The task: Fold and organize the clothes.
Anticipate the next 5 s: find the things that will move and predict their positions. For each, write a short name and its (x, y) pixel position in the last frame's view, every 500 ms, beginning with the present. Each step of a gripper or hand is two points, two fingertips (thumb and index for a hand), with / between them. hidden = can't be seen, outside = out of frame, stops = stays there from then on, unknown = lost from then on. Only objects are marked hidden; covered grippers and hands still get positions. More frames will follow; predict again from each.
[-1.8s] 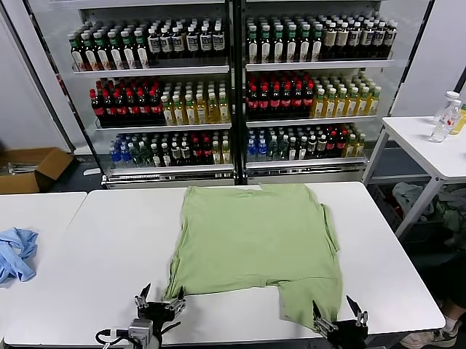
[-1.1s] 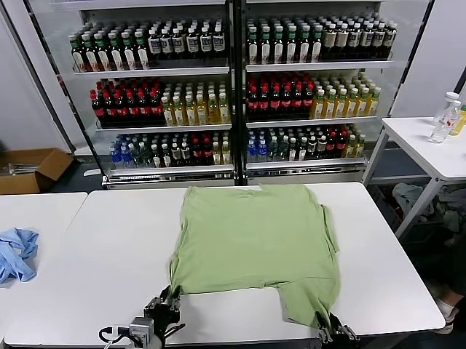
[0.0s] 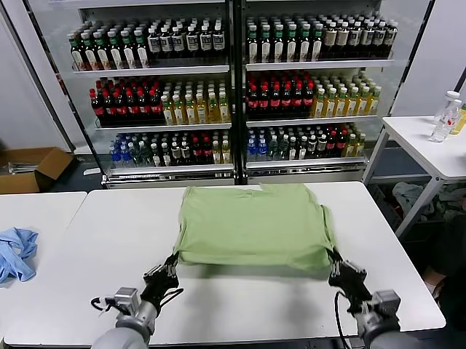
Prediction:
green polo shirt: (256, 228) (255, 224) (255, 224) (255, 224) (256, 225) (258, 229) (253, 253) (251, 264) (250, 269) stops
grey handheld controller: hidden (464, 187) (465, 196) (462, 199) (462, 201) hidden hidden hidden hidden (447, 180) (441, 183)
human hand: outside (457, 204)/(465, 198) (459, 211)/(465, 206) (454, 217)/(463, 212) (456, 221)/(464, 214) outside outside outside outside (428, 189)/(451, 184) (423, 194)/(462, 174)
robot's left gripper: (174, 254)/(176, 254) (181, 238)/(183, 238) (172, 238)/(183, 238) (167, 248)/(188, 248) (178, 248)/(183, 247) (182, 254)/(183, 254) (166, 281)/(168, 281) (143, 302)/(151, 301) (143, 267)/(169, 267) (153, 238)/(179, 238) (158, 227)/(180, 227)
robot's right gripper: (331, 240)/(329, 240) (321, 226)/(319, 226) (329, 229)/(315, 233) (344, 244)/(322, 247) (335, 250)/(329, 251) (333, 257)/(331, 258) (336, 283)/(333, 283) (348, 270)/(333, 273) (340, 229)/(312, 232) (311, 209)/(287, 212) (298, 205)/(278, 207)

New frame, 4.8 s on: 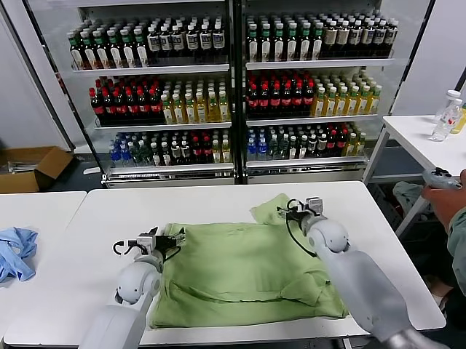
green polo shirt: (250, 269) (248, 266) (247, 264) (246, 263) (247, 272) (248, 279) (248, 280) (246, 280) (215, 279) (178, 274) (177, 272)
grey handheld controller: (443, 180) (440, 185) (452, 177) (461, 179) hidden hidden hidden hidden (450, 199) hidden hidden
human hand: (424, 190)/(464, 173) (424, 199)/(462, 176) (438, 192)/(456, 187) (453, 197)/(462, 193) outside outside (454, 227)/(464, 230) outside (433, 210)/(434, 218) outside outside
robot's left gripper: (156, 229)/(182, 229) (163, 228)/(176, 228) (170, 229)/(172, 229) (170, 223)/(171, 223) (167, 235)/(168, 235) (168, 261)/(172, 261) (147, 269)/(170, 267) (158, 281)/(175, 279) (149, 278)/(151, 278) (74, 249)/(76, 248) (145, 238)/(146, 237)
robot's right gripper: (302, 204)/(280, 207) (293, 207)/(280, 209) (288, 207)/(287, 208) (297, 200)/(296, 200) (309, 216)/(308, 217) (320, 250)/(314, 251) (330, 265)/(308, 269) (336, 266)/(308, 271) (340, 262)/(311, 266) stops

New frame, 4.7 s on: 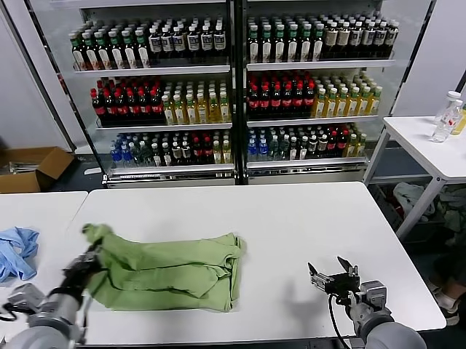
green polo shirt: (166, 272) (185, 272) (192, 274) (191, 274) (191, 274) (194, 273) (190, 270) (169, 264) (172, 252) (175, 241) (188, 244)
grey handheld controller: hidden hidden (453, 214) (449, 222) (455, 215) (451, 211) (444, 210) (431, 185) hidden hidden hidden
human hand: outside outside (437, 223)/(447, 231) (453, 219)/(436, 232) (458, 215)/(446, 231) (443, 217)/(445, 231) (428, 219)/(441, 229) (434, 193)/(412, 201) outside outside outside
robot's left gripper: (87, 242)/(89, 241) (176, 238)/(177, 237) (213, 245)/(223, 241) (148, 255)/(173, 247) (137, 271)/(163, 265) (154, 265)/(167, 261) (161, 255)/(162, 254) (131, 242)/(132, 241) (83, 214)/(85, 213) (186, 214)/(188, 214) (241, 214)/(250, 211)
robot's right gripper: (341, 259)/(312, 264) (342, 259)/(313, 264) (341, 259)/(312, 263) (336, 259)/(307, 263) (338, 259)/(310, 263) (339, 260)/(310, 263) (341, 259)/(312, 263) (339, 257)/(310, 260) (338, 254)/(309, 258) (346, 250)/(316, 253) (344, 243)/(315, 245)

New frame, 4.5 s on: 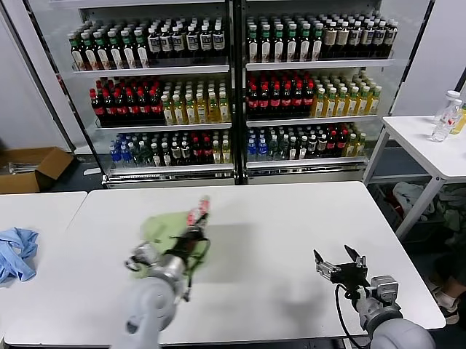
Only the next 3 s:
green polo shirt: (175, 241) (188, 244) (201, 247) (216, 247) (233, 243) (247, 241) (254, 240)
robot's left gripper: (186, 214)/(188, 214) (241, 214)/(250, 211) (191, 220)/(215, 214) (149, 238)/(175, 230) (142, 245)/(170, 236) (145, 246)/(173, 239) (147, 244)/(177, 239)
robot's right gripper: (346, 250)/(316, 253) (344, 243)/(315, 245) (289, 232)/(264, 233) (254, 238)/(237, 238) (258, 237)/(255, 237) (297, 224)/(294, 224) (329, 218)/(309, 222)

